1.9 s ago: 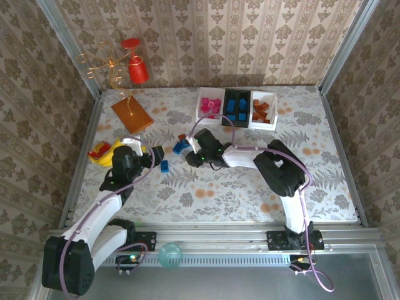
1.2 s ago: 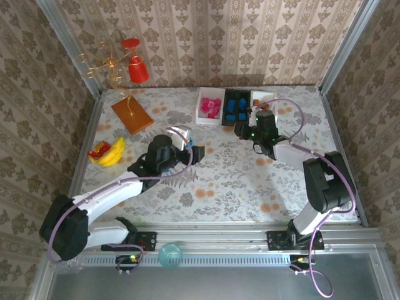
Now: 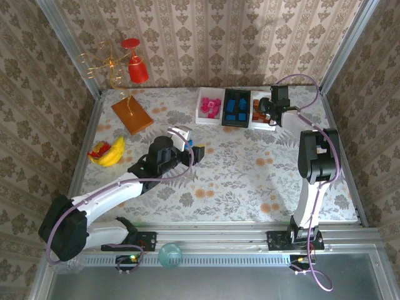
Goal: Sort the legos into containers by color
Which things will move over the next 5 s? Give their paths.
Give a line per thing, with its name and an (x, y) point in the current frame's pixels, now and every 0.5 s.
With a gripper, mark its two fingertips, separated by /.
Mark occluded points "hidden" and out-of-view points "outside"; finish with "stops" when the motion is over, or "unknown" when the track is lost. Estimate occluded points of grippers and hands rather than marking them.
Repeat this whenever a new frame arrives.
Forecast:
blue lego brick: (186, 142) (186, 142) (186, 142) hidden hidden hidden hidden hidden hidden (216, 138) hidden
blue lego brick: hidden (179, 148) (179, 148) (179, 148) (181, 144) (182, 143) (185, 146) (189, 152) stops
robot's left gripper: (188, 139)/(203, 146) (161, 147)/(176, 148) (148, 153)/(162, 150) (149, 154)/(163, 152) (150, 154)/(164, 152) (150, 154)/(164, 151) (150, 154)/(164, 152) (151, 153)/(164, 151) (151, 153)/(164, 151) (161, 154)/(174, 154) (171, 154)/(185, 157)
robot's right gripper: (262, 104)/(269, 106) (241, 109)/(254, 110) (188, 137)/(200, 131) (182, 140)/(195, 135) (186, 140)/(197, 136) (188, 138)/(195, 136) (191, 145)/(199, 143) (195, 146)/(205, 144) (200, 142)/(207, 142) (219, 126)/(226, 126) (231, 103)/(240, 104)

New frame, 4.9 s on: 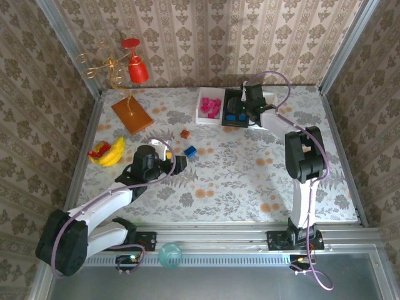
blue lego brick: (190, 151) hidden hidden hidden hidden hidden hidden hidden hidden (231, 108) (231, 108)
robot's left gripper: (172, 154)/(185, 157) (168, 153)/(183, 156) (150, 152)/(165, 151) (153, 160)/(167, 159) (153, 160)/(167, 159) (154, 159)/(167, 158) (171, 154)/(184, 156) (193, 142)/(206, 147) (166, 145)/(181, 148) (143, 164)/(158, 161) (131, 168)/(147, 163)
robot's right gripper: (232, 104)/(240, 105) (227, 106)/(241, 107) (193, 144)/(206, 138) (183, 156)/(198, 147) (184, 154)/(195, 147) (188, 153)/(196, 148) (220, 120)/(229, 119) (232, 100)/(242, 101) (229, 104)/(244, 105) (177, 158)/(190, 148) (169, 178)/(179, 165)

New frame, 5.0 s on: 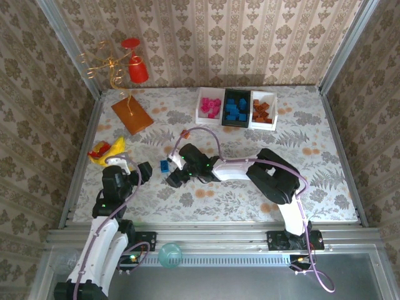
blue lego brick: (164, 166) (164, 166) (167, 160) (187, 141) (214, 119) hidden (241, 113) stops
robot's left gripper: (131, 168)/(147, 163) (132, 169)/(147, 164) (132, 169)/(148, 164) (139, 168)/(152, 164) (154, 163)/(168, 161) (155, 160)/(170, 159) (153, 156)/(167, 154) stops
robot's right gripper: (169, 178)/(179, 165) (165, 174)/(175, 161) (165, 163)/(174, 153) (181, 157)/(187, 152) (230, 112)/(238, 111) (234, 108)/(250, 108) (193, 141)/(208, 133) (183, 139)/(196, 132) (179, 134)/(192, 130) (179, 134)/(190, 132) (180, 135)/(188, 133)

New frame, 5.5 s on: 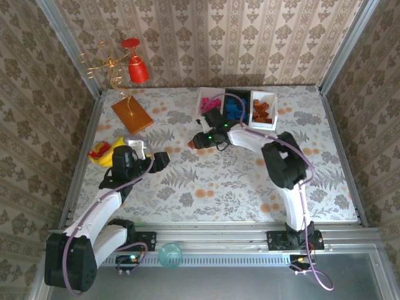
small brown lego brick: (192, 144) hidden hidden hidden hidden hidden hidden hidden hidden (264, 111) (264, 111)
robot's left gripper: (155, 156)/(168, 154) (163, 155)/(177, 155) (156, 152)/(171, 152) (156, 155)/(170, 154) (174, 154)/(187, 155) (197, 145)/(210, 148) (192, 142)/(205, 144) (159, 138)/(174, 137) (112, 145)/(133, 137) (108, 150)/(130, 144) (116, 145)/(137, 143)
robot's right gripper: (197, 143)/(205, 141) (197, 139)/(209, 134) (188, 146)/(198, 139) (191, 146)/(196, 142) (218, 134)/(224, 133) (259, 109)/(266, 110) (260, 108)/(274, 110) (252, 112)/(271, 112) (268, 135)/(292, 136) (273, 141)/(296, 143) (271, 138)/(293, 139)

